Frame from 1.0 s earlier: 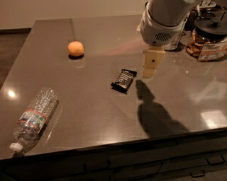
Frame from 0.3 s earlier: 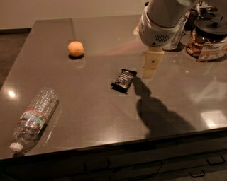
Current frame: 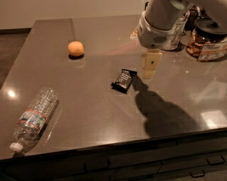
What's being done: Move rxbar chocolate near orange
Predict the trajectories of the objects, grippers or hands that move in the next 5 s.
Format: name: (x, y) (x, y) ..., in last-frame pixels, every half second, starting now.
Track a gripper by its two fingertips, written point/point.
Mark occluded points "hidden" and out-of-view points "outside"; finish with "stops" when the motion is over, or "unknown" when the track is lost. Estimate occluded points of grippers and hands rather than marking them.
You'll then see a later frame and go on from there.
black chocolate rxbar: (124, 81) (124, 81) (124, 81) (124, 81) (124, 80) (124, 78) (124, 76) (114, 69) (103, 59) (102, 56) (102, 54)
robot gripper: (148, 78)/(131, 38) (145, 82)/(125, 46) (139, 89)/(115, 55) (135, 92)/(110, 61) (130, 90)/(112, 68) (125, 87)/(116, 73) (123, 83)/(117, 72) (113, 75)/(107, 67) (101, 65)/(96, 58) (99, 62)/(95, 55) (99, 59)/(95, 53)

